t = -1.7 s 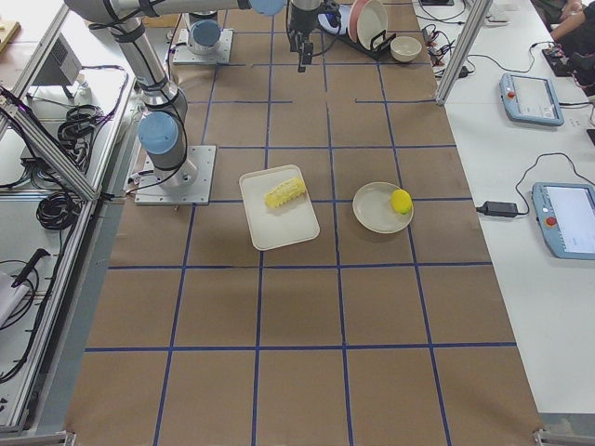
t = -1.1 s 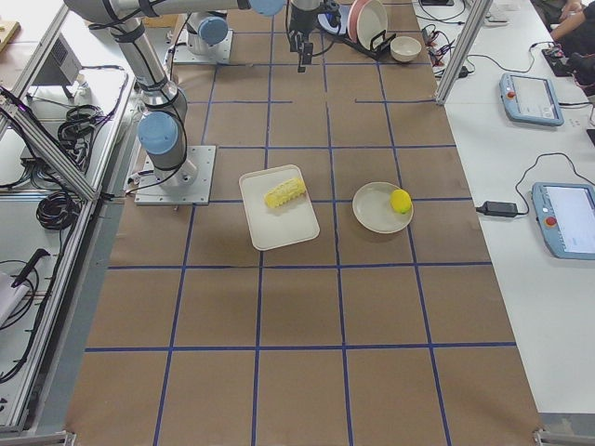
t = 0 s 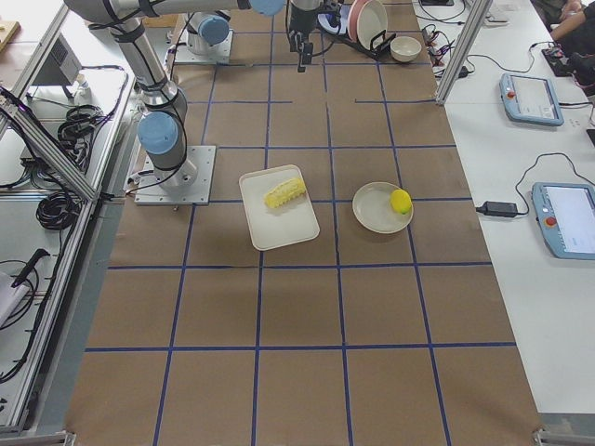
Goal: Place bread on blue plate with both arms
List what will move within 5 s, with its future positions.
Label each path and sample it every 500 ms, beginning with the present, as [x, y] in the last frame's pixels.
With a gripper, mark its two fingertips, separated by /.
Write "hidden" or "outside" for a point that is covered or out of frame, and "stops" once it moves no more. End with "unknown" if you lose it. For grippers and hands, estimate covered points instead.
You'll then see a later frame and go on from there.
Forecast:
blue plate: [337, 19] [337, 16] [334, 6] [324, 8] [313, 14] [307, 25] [312, 48] [317, 74] [320, 90] [321, 99] [321, 103]
left gripper: [301, 72]/[300, 61] [301, 72]/[300, 61] [301, 72]/[300, 61] [301, 71]/[300, 61] [301, 71]/[300, 61] [301, 71]/[300, 60] [299, 71]/[299, 60] [299, 73]/[298, 63] [300, 98]/[297, 88] [302, 143]/[295, 132] [299, 173]/[288, 162]
right gripper: [333, 11]/[337, 8] [333, 8]/[336, 6] outside outside outside [308, 10]/[310, 8] [315, 32]/[316, 29] [319, 58]/[320, 55] [322, 72]/[323, 67] [325, 75]/[325, 68] [327, 57]/[327, 50]

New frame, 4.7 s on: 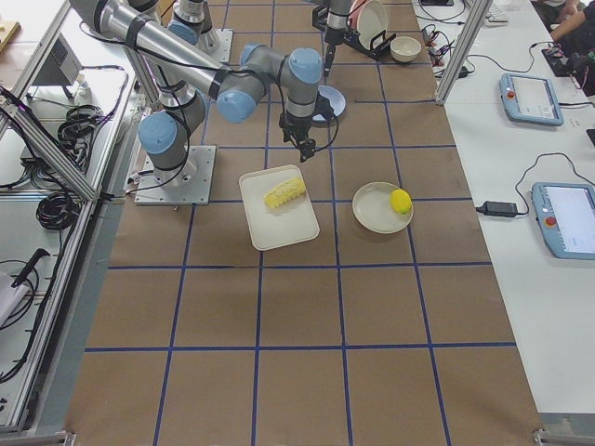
long yellow bread: [284, 192] [284, 192] [284, 192] [287, 183] [291, 170] [295, 157] [303, 136] [314, 111] [323, 94] [327, 100] [330, 103]
left gripper: [303, 162]/[295, 151] [296, 181]/[283, 170] [296, 197]/[281, 185] [297, 190]/[284, 179] [297, 176]/[288, 167] [297, 162]/[292, 155] [304, 140]/[301, 133] [314, 115]/[312, 109] [324, 98]/[321, 91] [332, 103]/[326, 95] [334, 104]/[327, 95]
right gripper: [326, 76]/[326, 69] [327, 43]/[328, 38] outside outside outside outside outside outside outside outside outside

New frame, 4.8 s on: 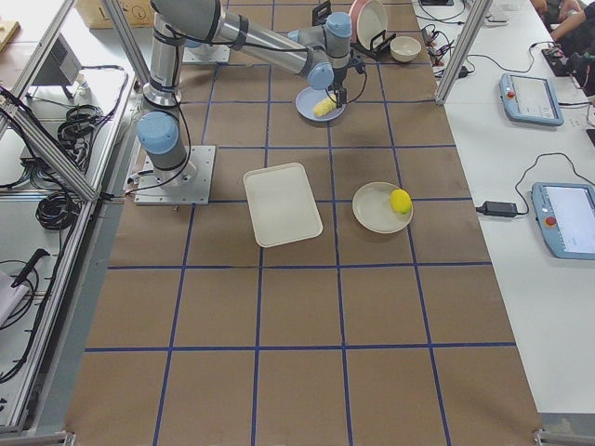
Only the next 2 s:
left gripper: [338, 107]/[330, 98] [326, 99]/[321, 89] [314, 91]/[313, 81] [310, 90]/[309, 80] [307, 89]/[306, 79]

